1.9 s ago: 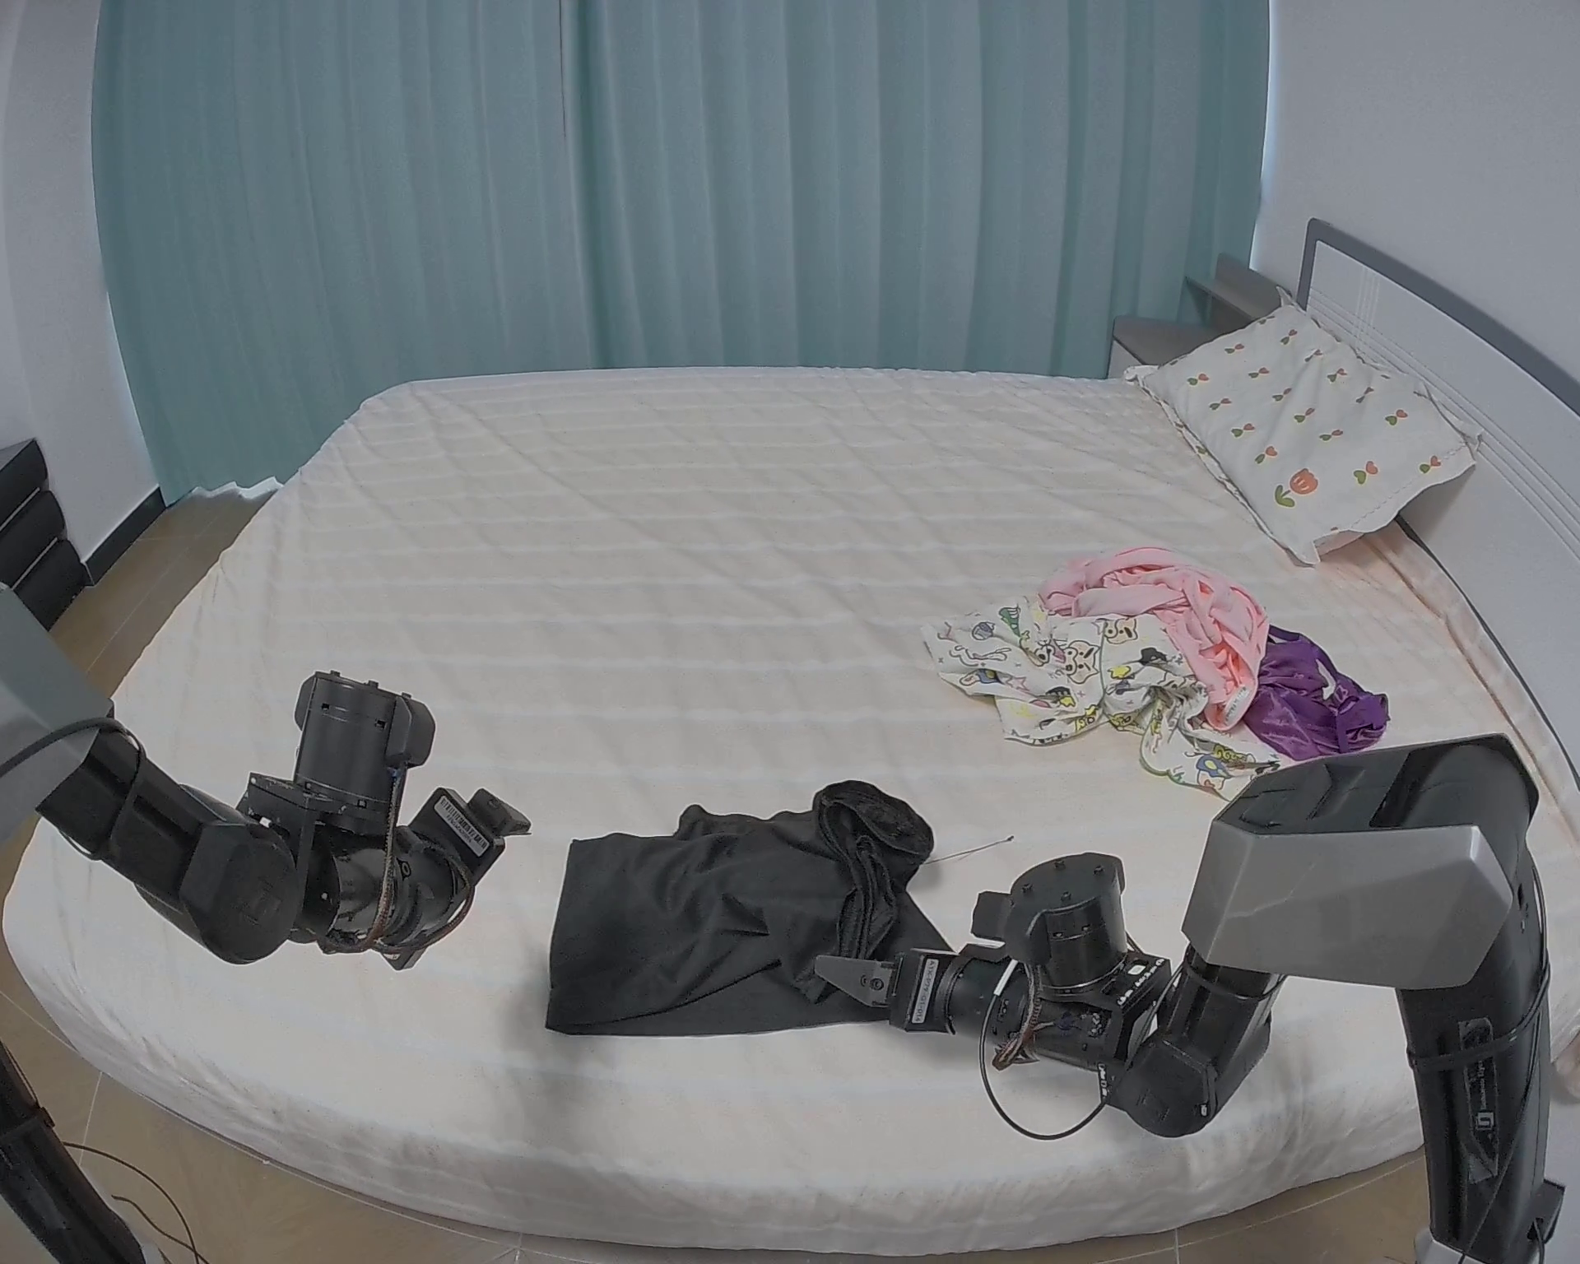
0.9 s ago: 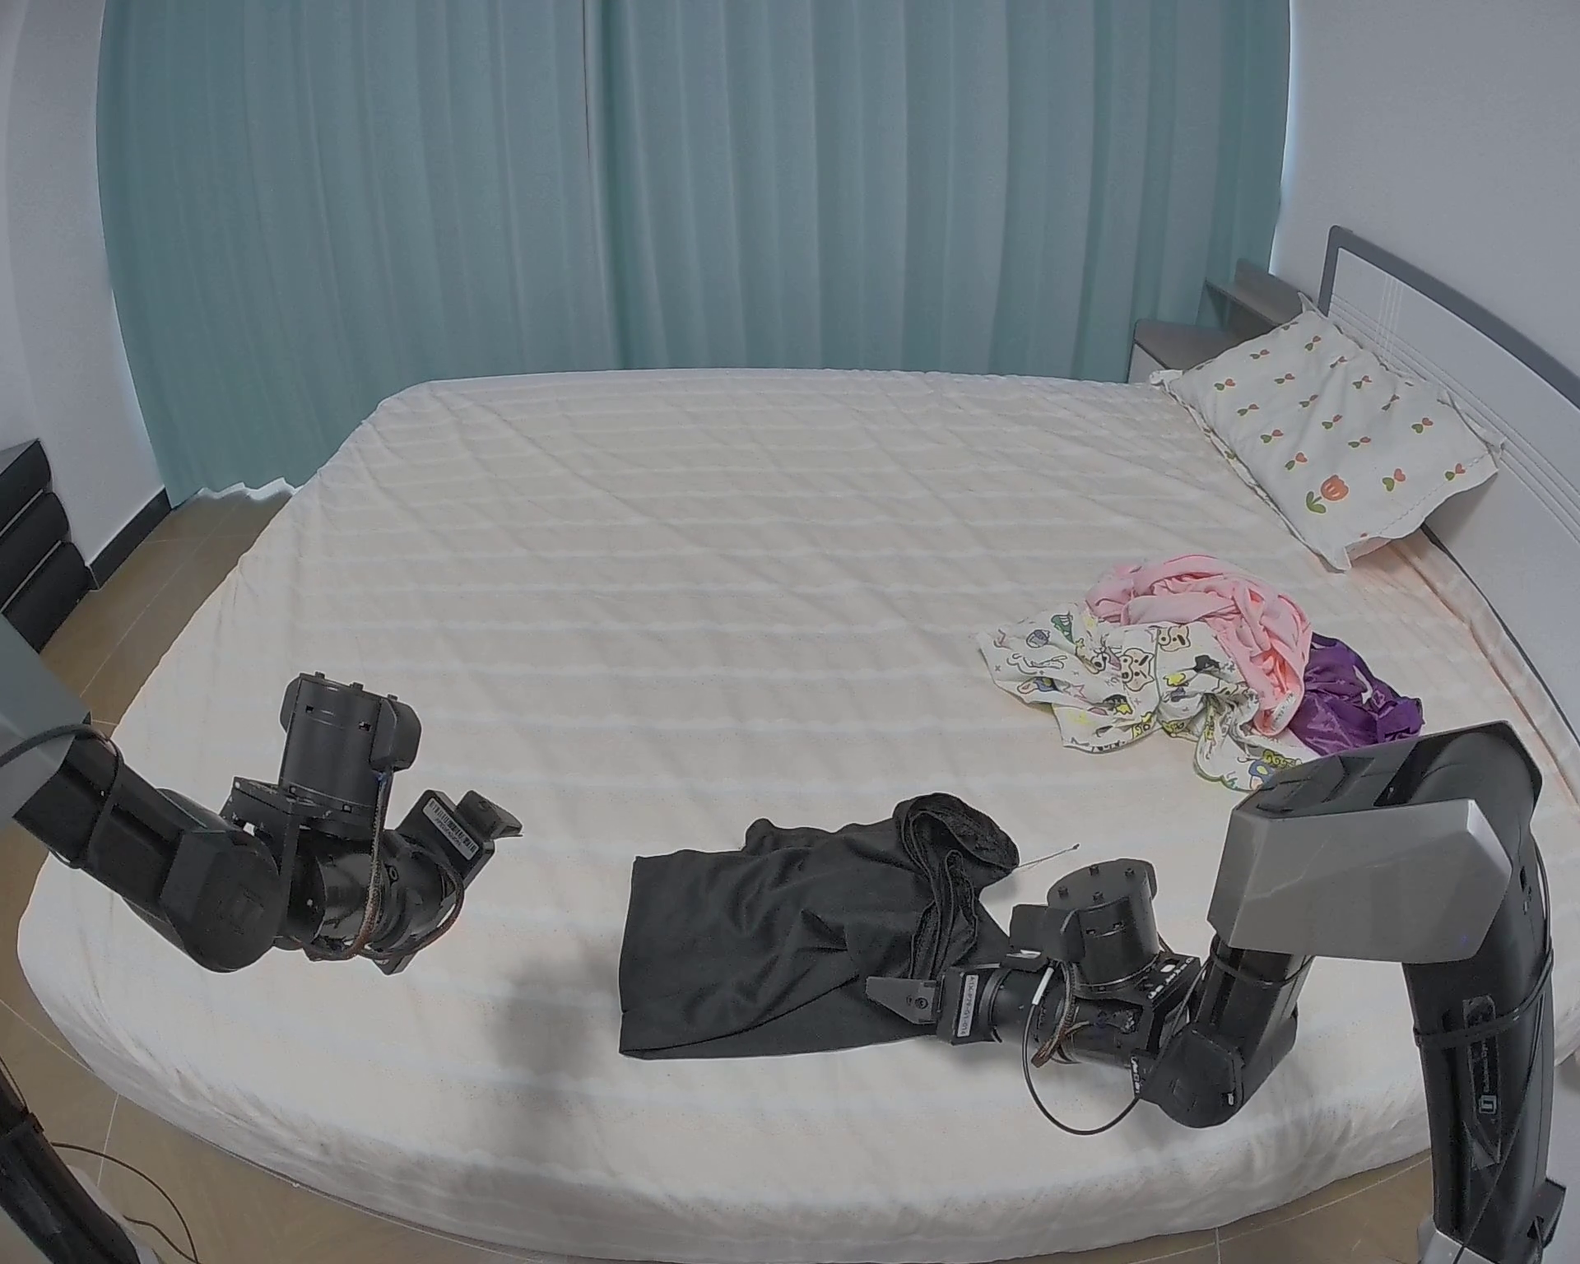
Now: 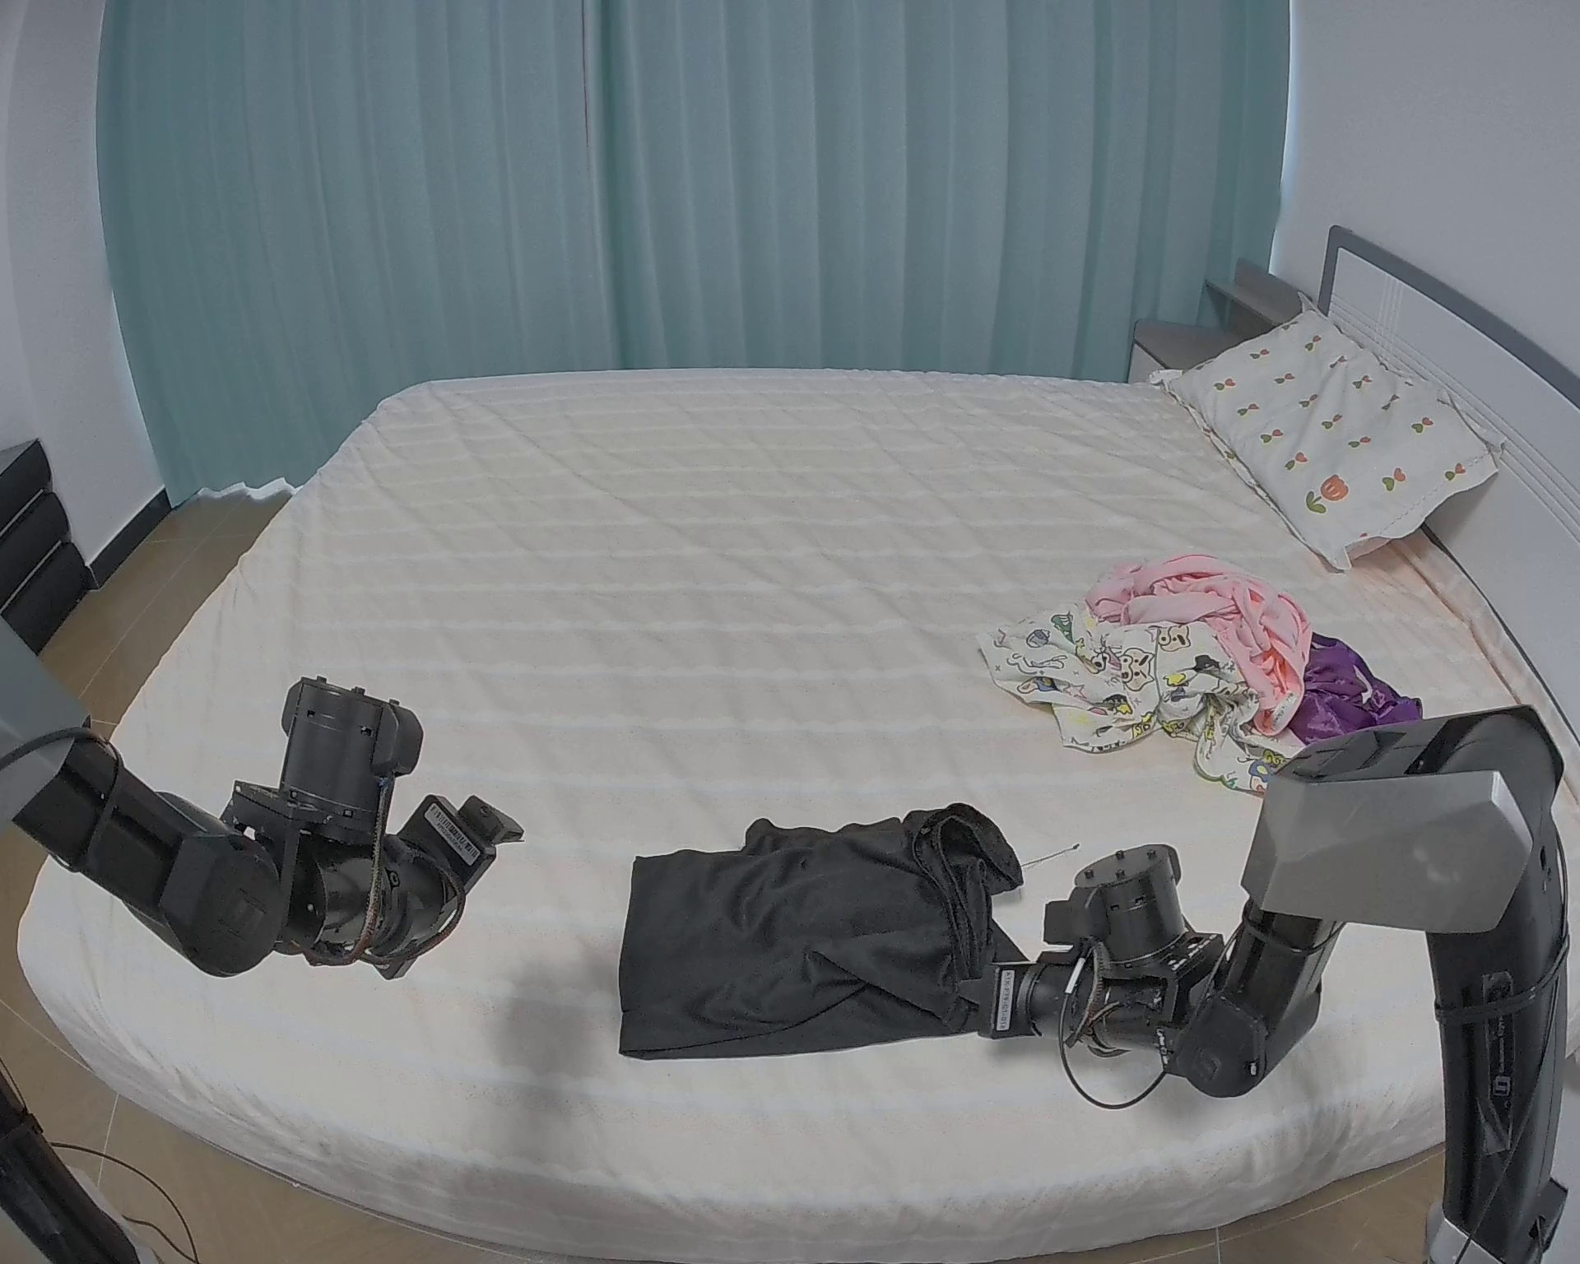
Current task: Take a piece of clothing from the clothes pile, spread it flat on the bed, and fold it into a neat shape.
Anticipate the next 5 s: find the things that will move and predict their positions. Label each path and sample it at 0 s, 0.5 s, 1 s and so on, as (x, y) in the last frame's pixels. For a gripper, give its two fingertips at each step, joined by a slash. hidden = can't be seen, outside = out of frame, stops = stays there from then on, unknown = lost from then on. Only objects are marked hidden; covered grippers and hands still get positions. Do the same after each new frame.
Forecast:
black garment: (820, 938) (824, 939) (828, 940) (832, 941) (832, 941) (848, 937) stops
robot's left gripper: (436, 932)/(515, 835) (434, 943)/(513, 848) (434, 945)/(513, 850) (436, 944)/(516, 849) (440, 954)/(520, 861) (443, 955)/(523, 863) (445, 956)/(526, 865) (449, 952)/(530, 861) (454, 953)/(536, 863) (463, 956)/(547, 867) (535, 947)/(625, 864)
robot's right gripper: (965, 982)/(970, 982) (1012, 977)/(1017, 977) (984, 961)/(1072, 958) (962, 831)/(1048, 845) (969, 838)/(975, 840) (1009, 823)/(1014, 825) (1002, 802)/(1074, 843) (998, 918)/(1069, 931) (1045, 957)/(1050, 957) (1029, 957)/(1088, 960) (1071, 891)/(1141, 924)

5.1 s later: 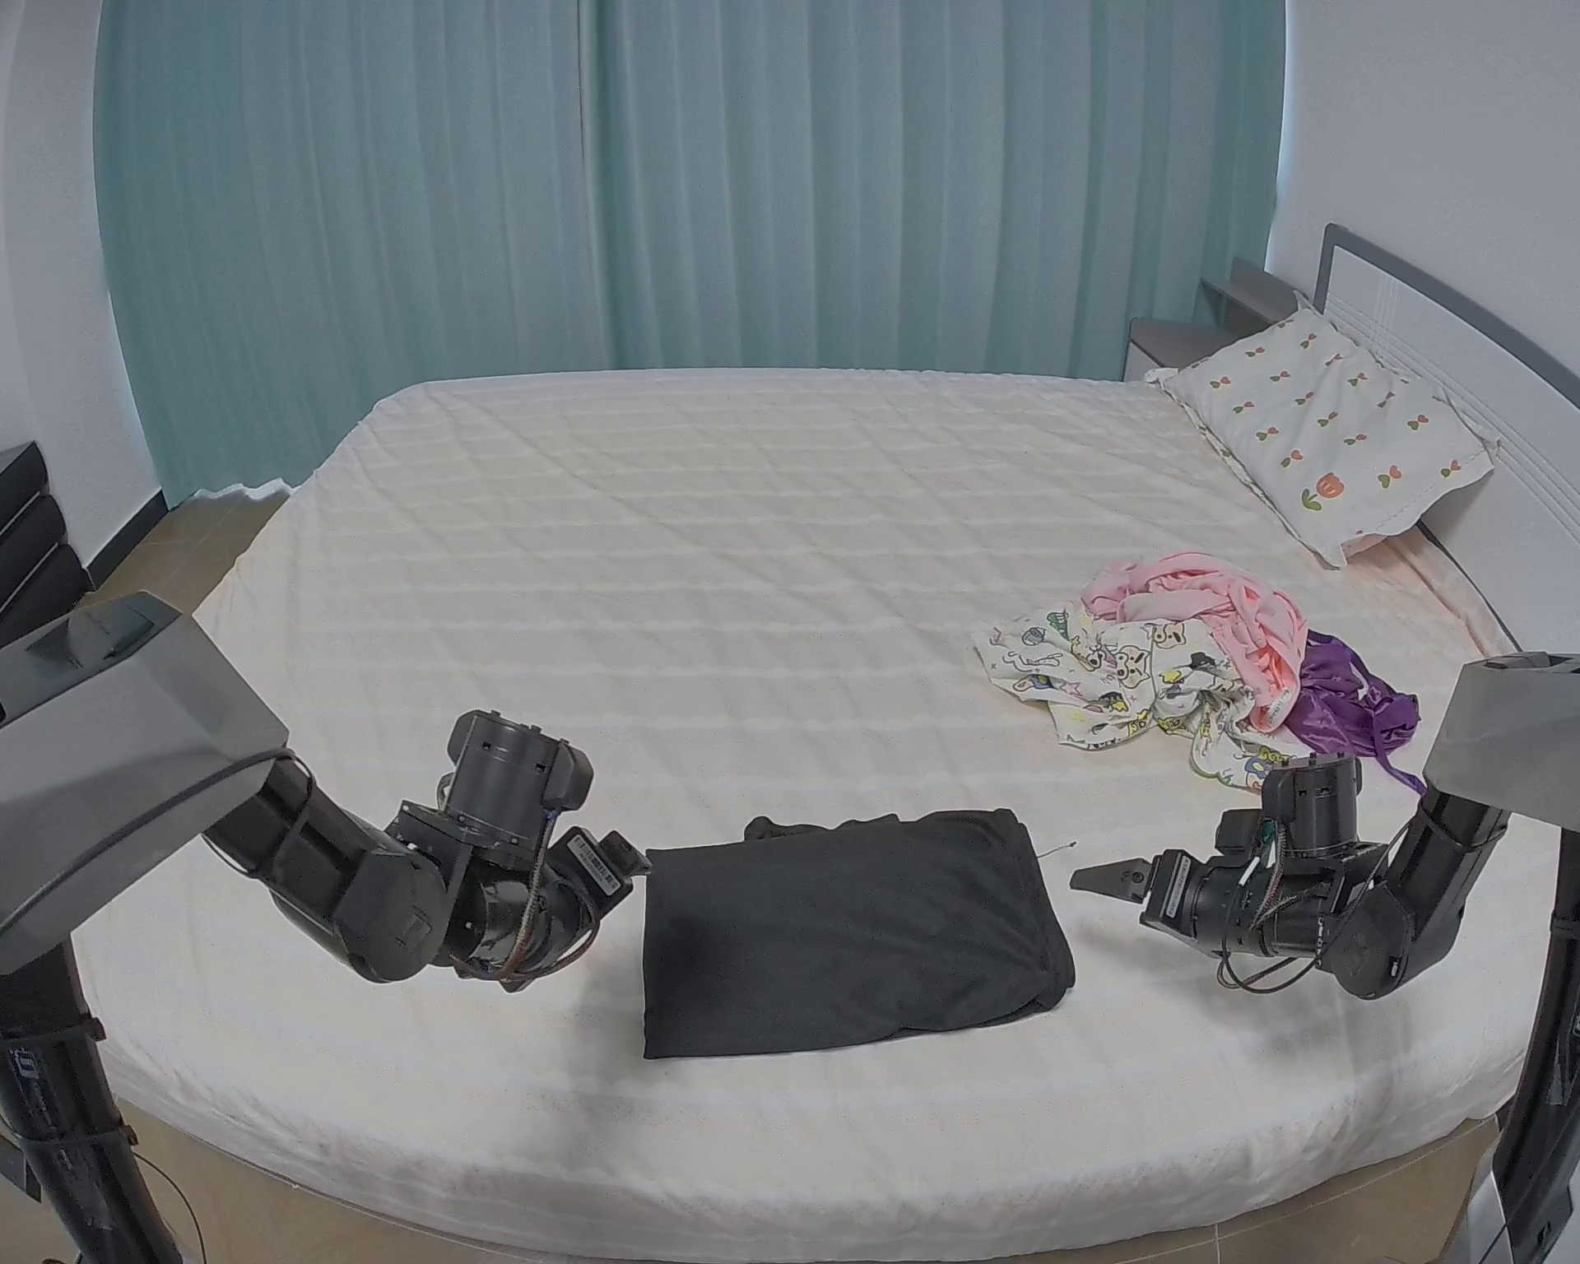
black garment: (852, 938) (832, 944) (817, 948) (817, 948) (817, 948) (817, 946) (819, 945) (814, 951) (807, 958) (775, 967) (755, 973)
robot's left gripper: (550, 949)/(641, 867) (583, 970)/(685, 909) (592, 937)/(692, 897) (596, 952)/(697, 923) (614, 950)/(715, 930) (635, 945)/(733, 926) (664, 954)/(699, 947) (662, 952)/(671, 950) (639, 952)/(648, 950) (604, 953)/(613, 951) (586, 952)/(594, 950)
robot's right gripper: (1078, 876)/(1145, 914) (1085, 890)/(1150, 931) (1082, 902)/(1147, 942) (1081, 902)/(1146, 943) (1080, 900)/(1145, 941) (1080, 897)/(1144, 938) (1079, 900)/(1144, 940) (1082, 908)/(1146, 949) stops

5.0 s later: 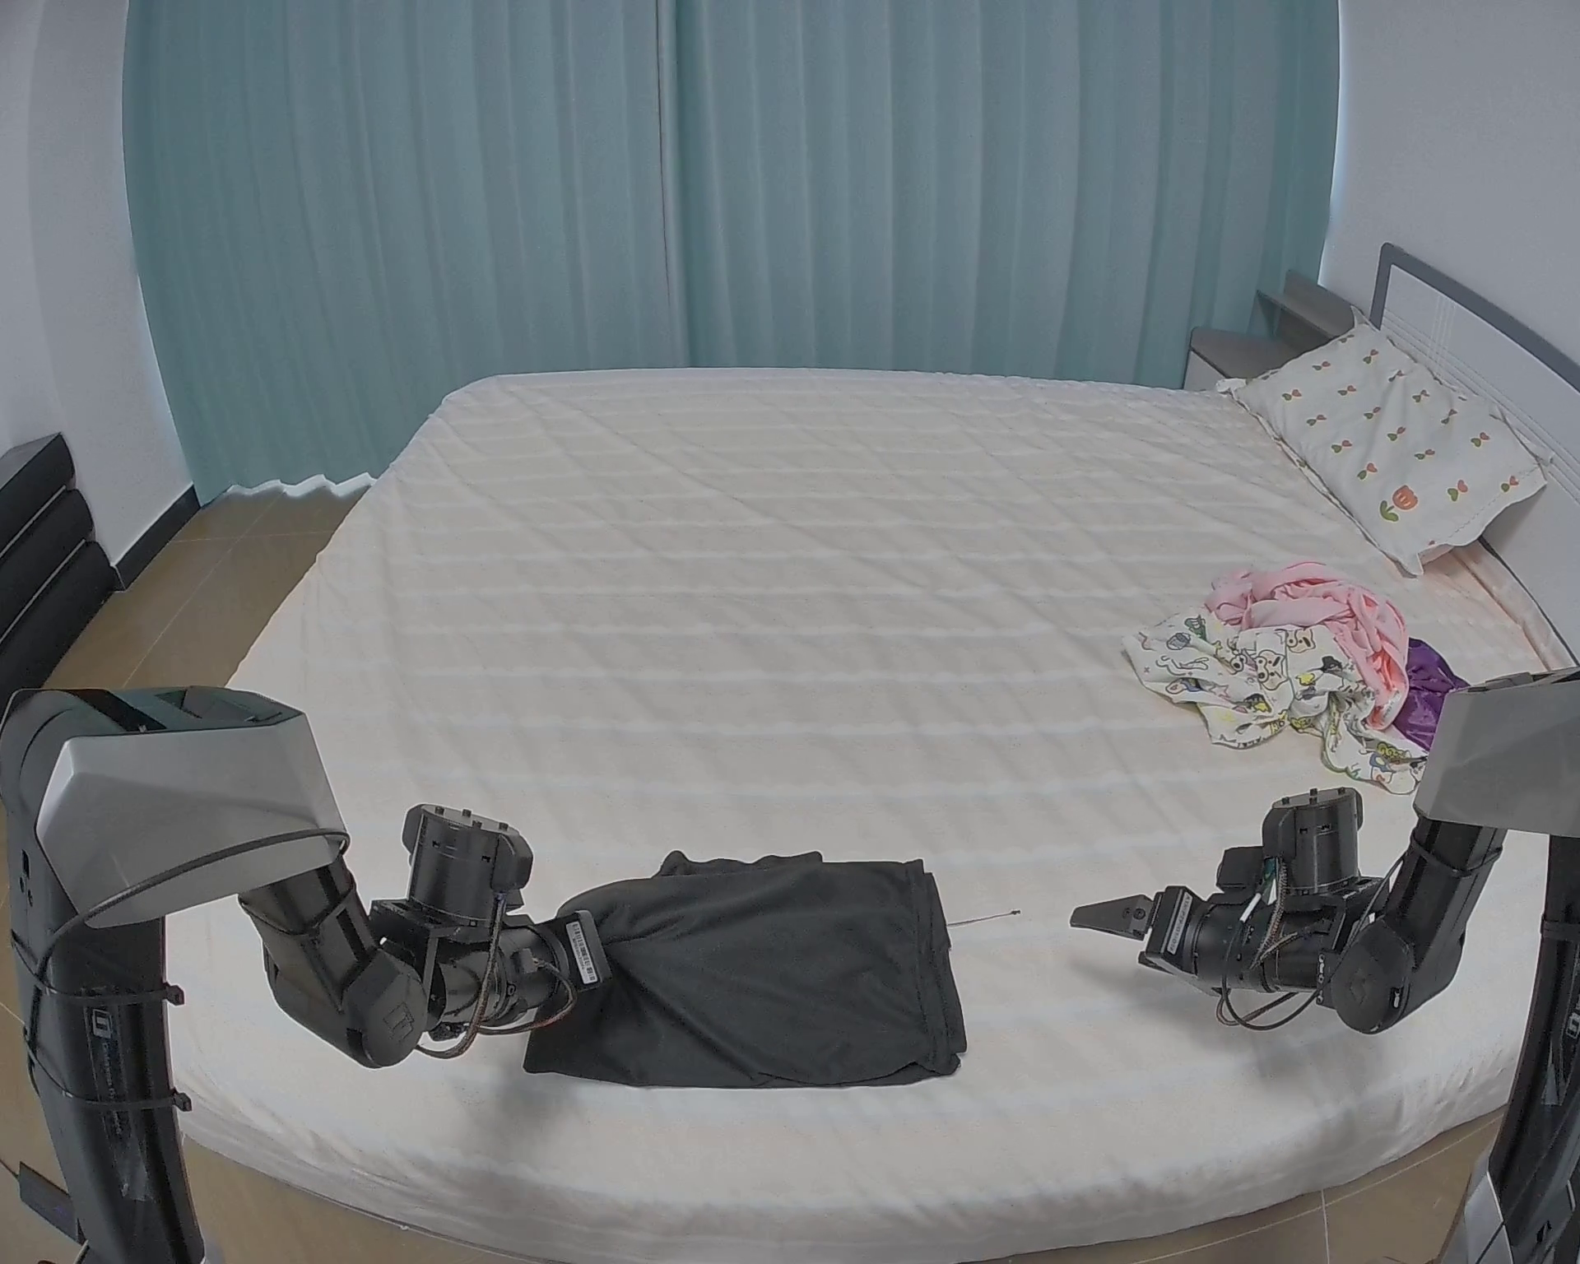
black garment: (755, 973) (753, 987) (753, 970) (753, 955) (804, 954) (846, 954) (856, 961) (866, 968) stops
robot's left gripper: (586, 952)/(594, 950) (555, 963)/(623, 942) (522, 991)/(622, 964) (513, 1009)/(613, 985) (499, 1003)/(598, 976) (489, 993)/(587, 964) (487, 987)/(585, 957) (489, 987)/(587, 958) (490, 991)/(588, 962) (492, 985)/(589, 956) (499, 975)/(596, 945)
robot's right gripper: (1076, 914)/(1141, 954) (1062, 926)/(1130, 963) (1055, 934)/(1123, 967) (1044, 949)/(1113, 980) (995, 941)/(1072, 976) (968, 962)/(1052, 985) (974, 995)/(1063, 1005) (1051, 1024)/(1056, 1024) (1032, 1033)/(1108, 1029) (1016, 886)/(1097, 911) (1007, 858)/(1049, 882)

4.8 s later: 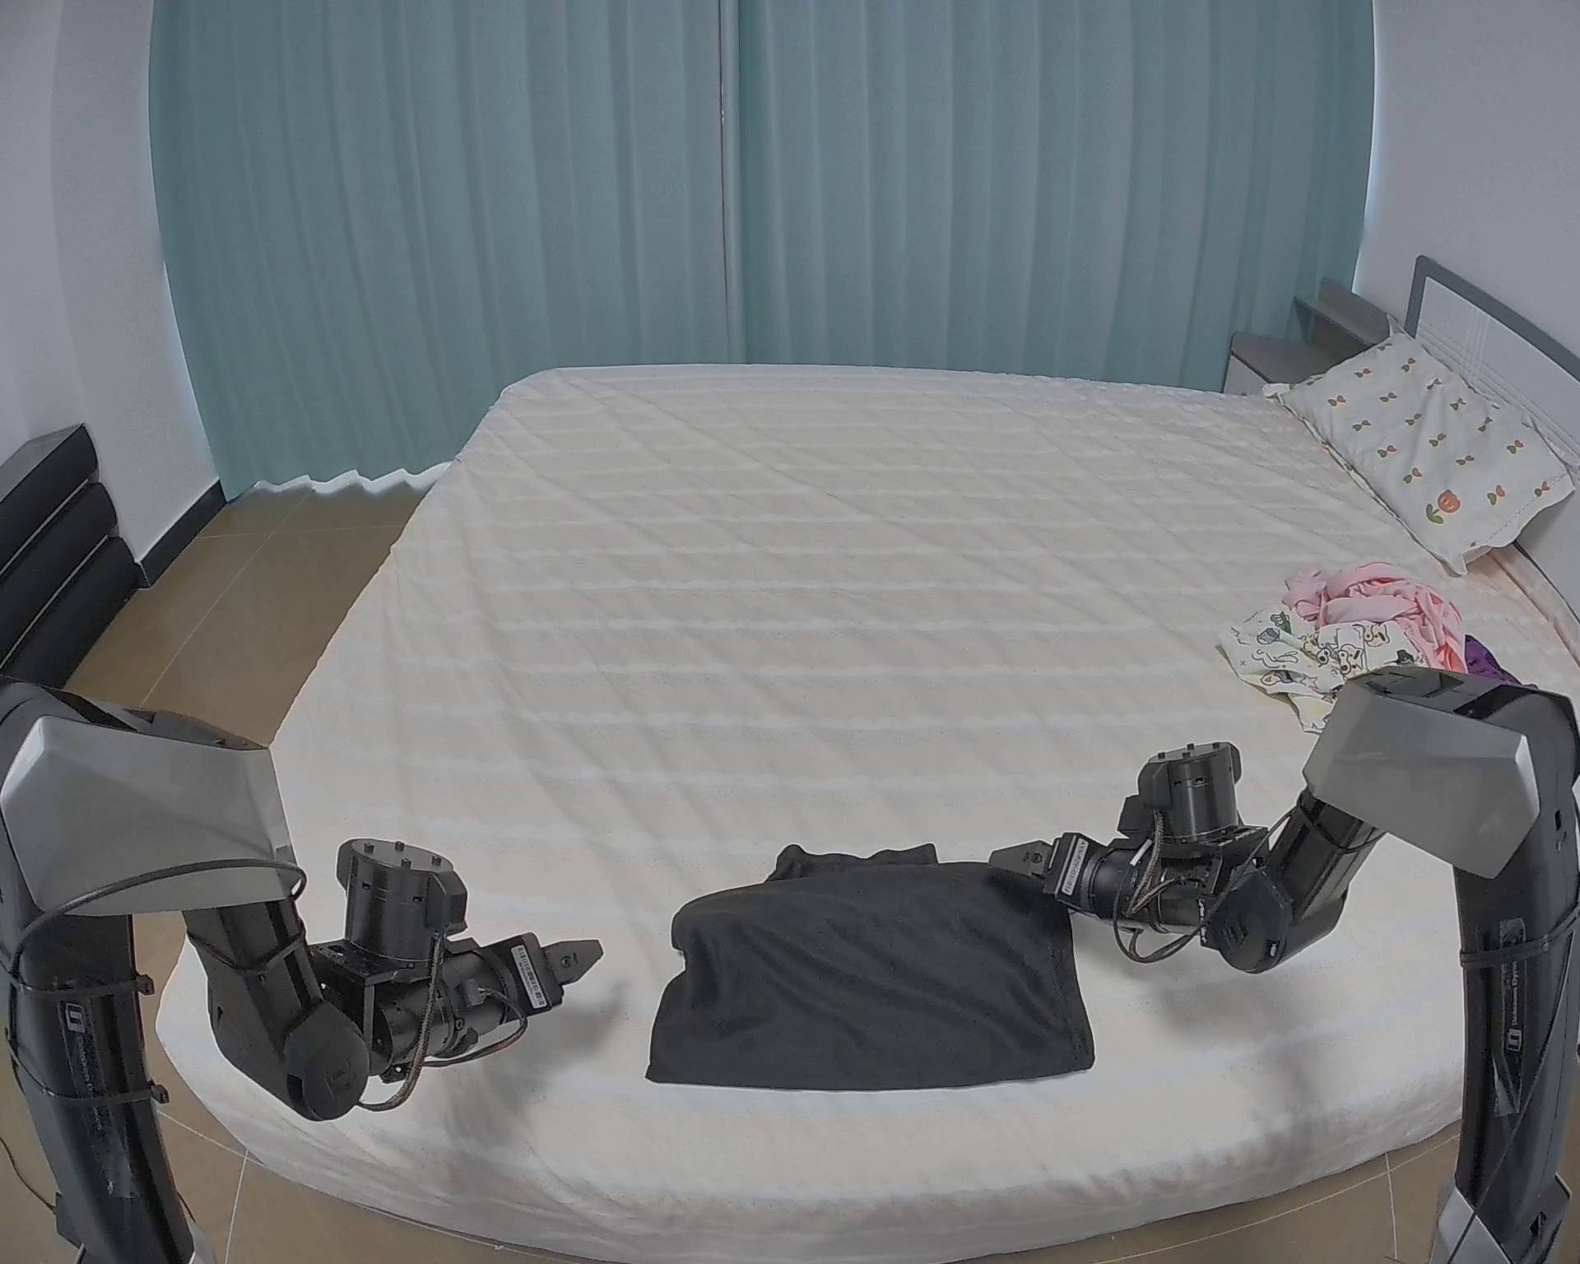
robot's left gripper: (497, 979)/(594, 948) (510, 962)/(607, 931) (552, 918)/(643, 877) (639, 900)/(729, 860) (692, 880)/(705, 875) (672, 868)/(683, 863) (611, 855)/(699, 807) (671, 873)/(765, 825) (673, 907)/(768, 865) (641, 888)/(737, 841) (601, 870)/(697, 819)
robot's right gripper: (996, 856)/(1073, 891) (1032, 852)/(1036, 855) (1034, 827)/(1057, 851) (1016, 806)/(1073, 866) (1015, 805)/(1072, 865) (1011, 812)/(1069, 872) (1013, 810)/(1070, 869) (1013, 811)/(1070, 870) (1013, 813)/(1070, 873) (1016, 911)/(1088, 945) (1022, 1009)/(1080, 1013)

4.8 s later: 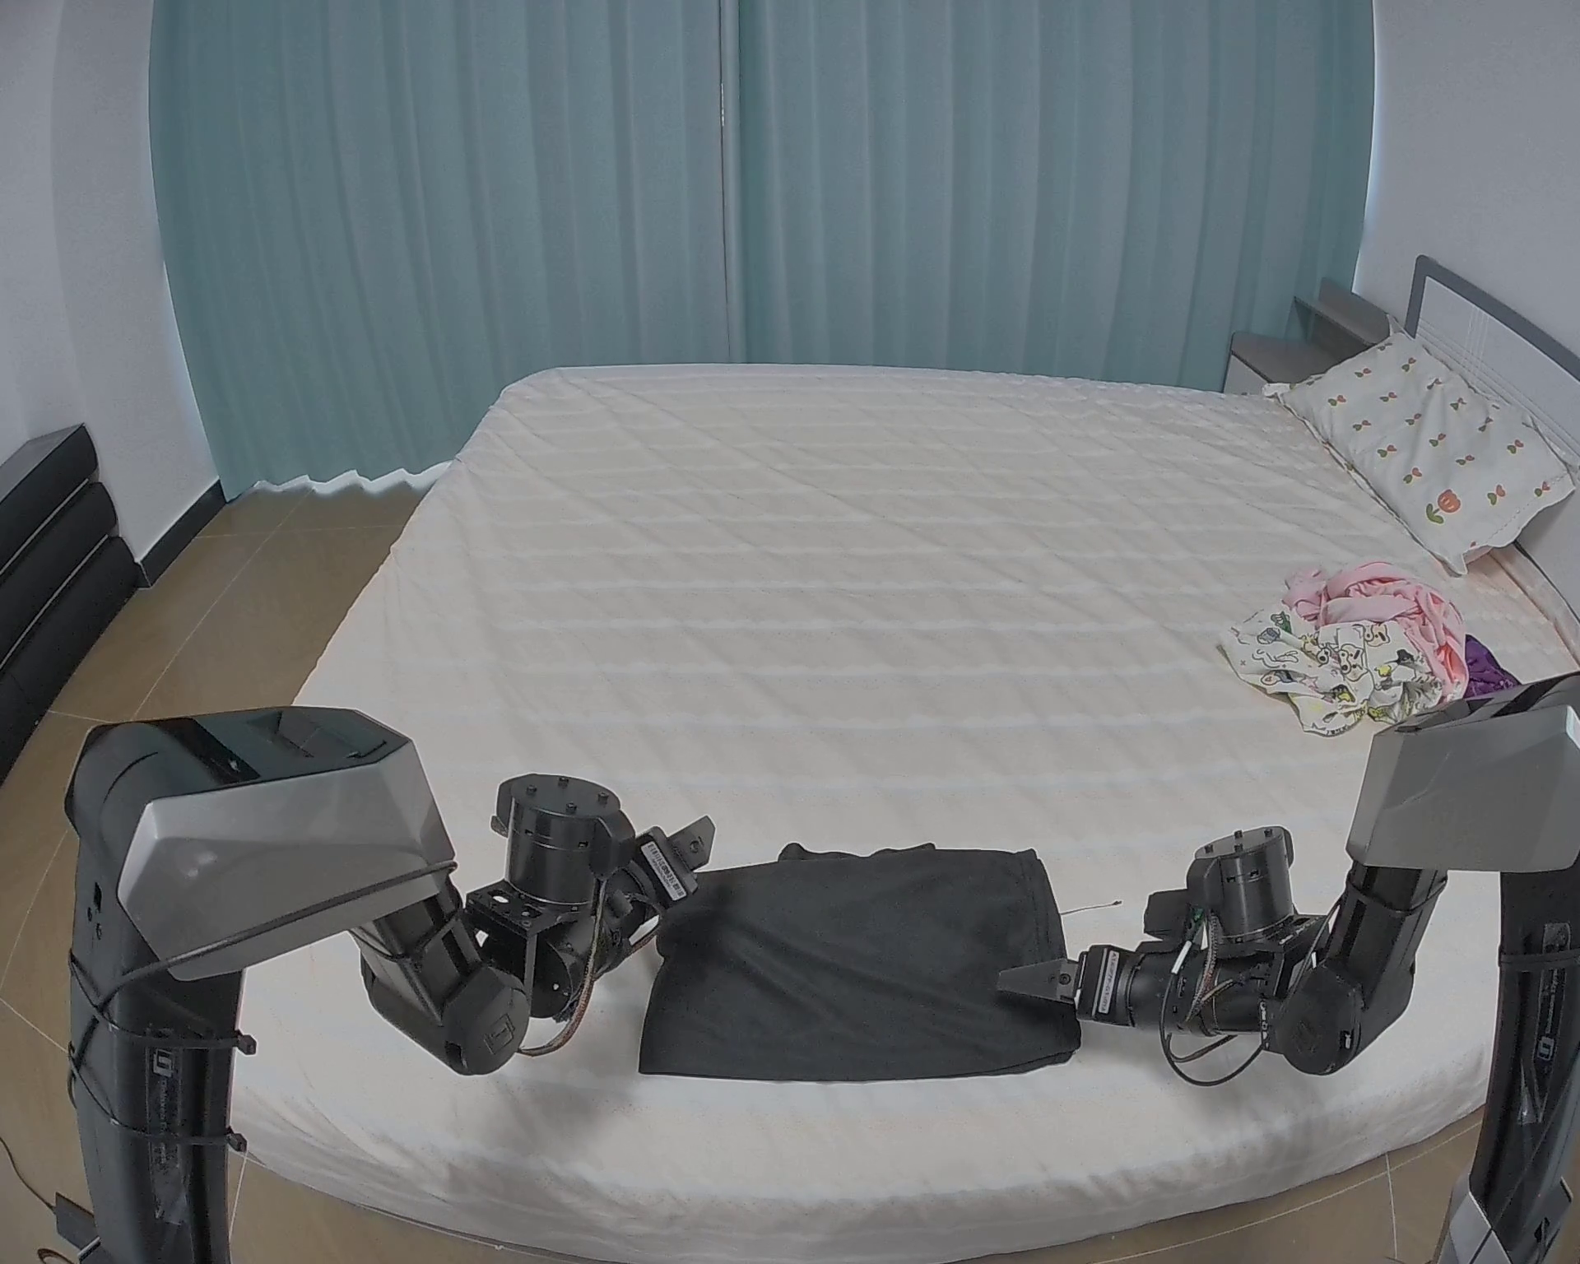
robot's left gripper: (607, 876)/(703, 825) (597, 872)/(693, 820) (592, 870)/(688, 818) (541, 847)/(646, 795) (386, 815)/(499, 763) (155, 811)/(270, 782) (8, 849)/(94, 815) outside/(9, 884) outside outside/(79, 1023) (69, 1035)/(186, 1114)
robot's right gripper: (1004, 975)/(1083, 993) (1065, 1037)/(1070, 1036) (1041, 1031)/(1106, 1027) (1117, 870)/(1198, 895) (1239, 731)/(1312, 778) (1393, 772)/(1454, 793) (1472, 956)/(1531, 939) (1476, 1055)/(1547, 1006) (1479, 1068)/(1559, 1002) (1476, 1081)/(1564, 993) (1518, 1043)/outside

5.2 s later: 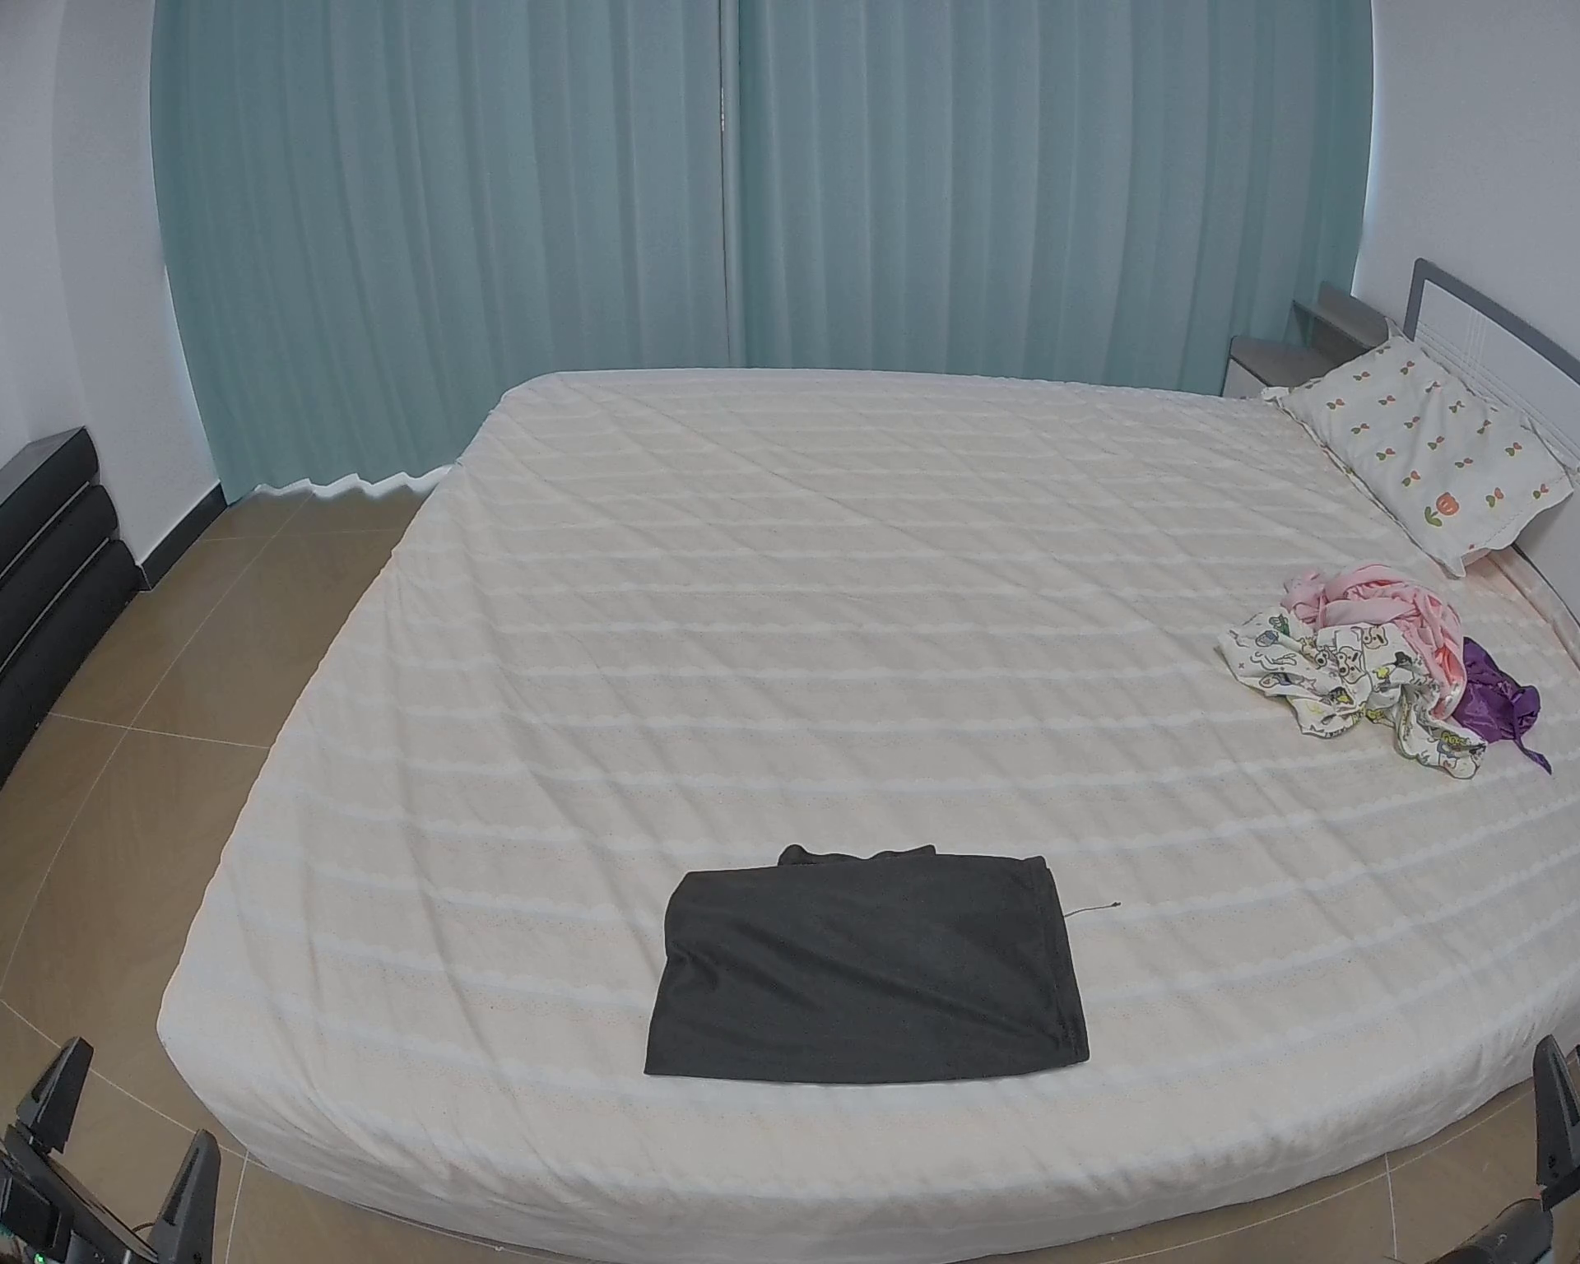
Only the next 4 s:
robot's right gripper: (1549, 1032)/outside (1477, 1073)/(1563, 1015) stops

